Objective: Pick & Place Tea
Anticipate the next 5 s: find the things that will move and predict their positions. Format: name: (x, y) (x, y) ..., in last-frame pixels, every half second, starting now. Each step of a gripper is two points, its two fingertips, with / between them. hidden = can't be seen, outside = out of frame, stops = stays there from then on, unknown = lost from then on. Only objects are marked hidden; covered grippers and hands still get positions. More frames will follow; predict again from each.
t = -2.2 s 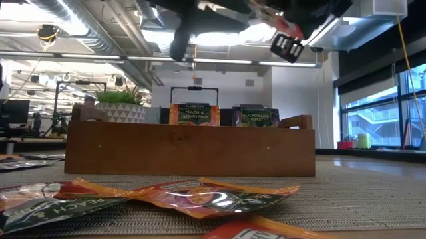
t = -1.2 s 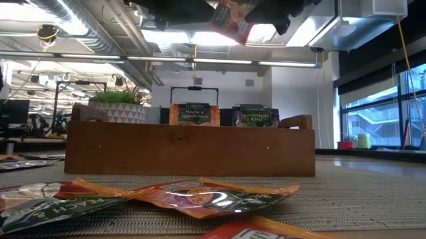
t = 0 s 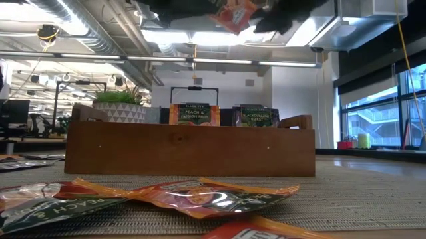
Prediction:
orange peach tea packet: (234, 15) (207, 58) (195, 87) (192, 110) (194, 119) (197, 116) (196, 123) (195, 131) stops
robot's left gripper: (215, 9)/(215, 9) (186, 49)/(186, 48) (180, 79)/(180, 78) (180, 104)/(180, 104) (183, 109)/(183, 109) (186, 104)/(186, 104) (185, 103)/(184, 102) (188, 94)/(187, 89) (200, 55)/(198, 50) (204, 56)/(203, 52) (184, 58)/(183, 54)
robot's right gripper: (257, 32)/(255, 36) (271, 59)/(270, 62) (270, 58)/(268, 61) stops

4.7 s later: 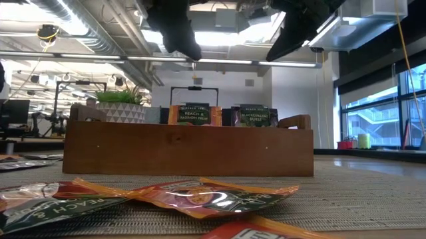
robot's left gripper: (199, 58)/(198, 54) (173, 67)/(172, 63) (153, 102)/(155, 101) (153, 103)/(155, 102) (153, 103)/(155, 101) (150, 122)/(152, 121) (153, 150)/(154, 150) (155, 162)/(157, 162) stops
robot's right gripper: (269, 57)/(268, 60) (268, 56)/(266, 59) (261, 49)/(260, 53) (257, 53)/(258, 56) (235, 79)/(235, 82) (202, 100)/(204, 105) (194, 125)/(197, 129) (192, 121)/(195, 128) (186, 134)/(193, 148) (181, 143)/(188, 154) (182, 145)/(185, 152)

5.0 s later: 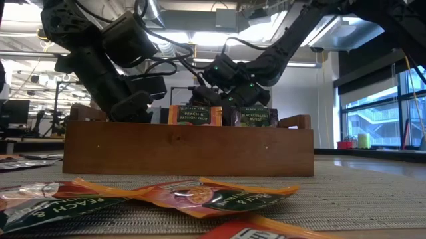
dark purple blackcurrant tea packet: hidden hidden hidden hidden hidden hidden (204, 92) (246, 62) (266, 64) (262, 87) (259, 113)
robot's left gripper: (155, 162)/(156, 162) (155, 162)/(156, 162) (155, 162)/(156, 162) (161, 158)/(162, 159) (161, 158)/(162, 159) (166, 137)/(167, 135) (173, 93)/(174, 90) (174, 86)/(174, 83) stops
robot's right gripper: (182, 145)/(185, 152) (181, 146)/(183, 149) (178, 146)/(180, 149) (175, 149)/(180, 155) (176, 149)/(177, 151) (178, 136)/(178, 136) (204, 70)/(204, 70) (255, 31)/(255, 32) (275, 55)/(275, 55) (266, 79)/(266, 79) (265, 107)/(265, 107)

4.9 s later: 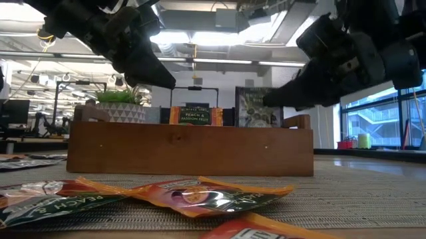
dark purple blackcurrant tea packet: (259, 112) (258, 116) (258, 135) stops
robot's left gripper: (175, 86)/(175, 83) (175, 86)/(175, 84) (174, 87)/(175, 84) (172, 123)/(173, 122) (173, 148)/(174, 148) (180, 159)/(182, 158) (180, 159)/(182, 159) (181, 159)/(182, 158) (181, 158)/(182, 158) (191, 119)/(192, 117) (194, 87)/(194, 84)
robot's right gripper: (265, 102)/(264, 102) (264, 103)/(262, 104) (262, 74)/(258, 78) (251, 64)/(250, 70) (229, 92)/(235, 104) (211, 128)/(219, 141) (210, 138)/(218, 151) (213, 141)/(216, 147) (214, 145)/(214, 145) (224, 105)/(224, 105) (270, 45)/(270, 45)

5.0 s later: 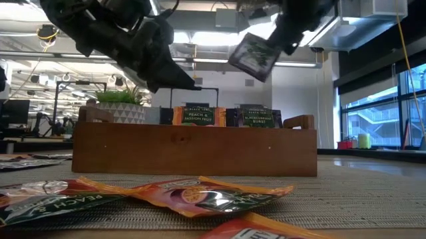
dark purple blackcurrant tea packet: (255, 57) (262, 76) (266, 118) (266, 120) (265, 105) (264, 116) (261, 128) (258, 141) stops
robot's left gripper: (194, 87)/(194, 84) (193, 88)/(194, 86) (193, 88)/(194, 86) (193, 88)/(194, 86) (193, 89)/(193, 87) (192, 91)/(192, 89) (188, 97)/(188, 95) (177, 109)/(178, 109) (177, 130)/(178, 132) (182, 144)/(183, 147) (182, 148)/(181, 152)
robot's right gripper: (270, 45)/(270, 45) (277, 63)/(277, 63) (280, 101)/(280, 101) (278, 102)/(278, 102) (278, 89)/(277, 89) (274, 91)/(272, 92) (272, 88)/(268, 90) (230, 80)/(229, 83) (207, 108)/(208, 110) (210, 146)/(213, 147) (212, 160)/(215, 161)

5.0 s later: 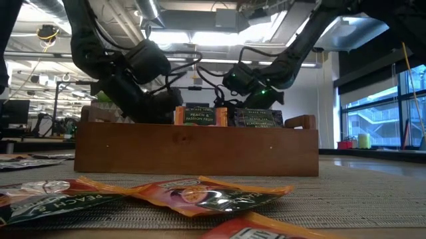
robot's left gripper: (182, 148)/(181, 152) (183, 146)/(181, 151) (177, 150)/(173, 158) (173, 155)/(170, 161) (172, 148)/(169, 153) (167, 147)/(163, 151) (164, 148)/(160, 153) (164, 148)/(159, 152) (163, 151)/(159, 156) (164, 151)/(159, 156) (161, 154)/(160, 155)
robot's right gripper: (212, 160)/(215, 161) (212, 162)/(215, 163) (210, 163)/(213, 164) (208, 162)/(210, 163) (209, 162)/(211, 163) (200, 153)/(202, 154) (189, 154)/(191, 154) (191, 163)/(194, 164) stops

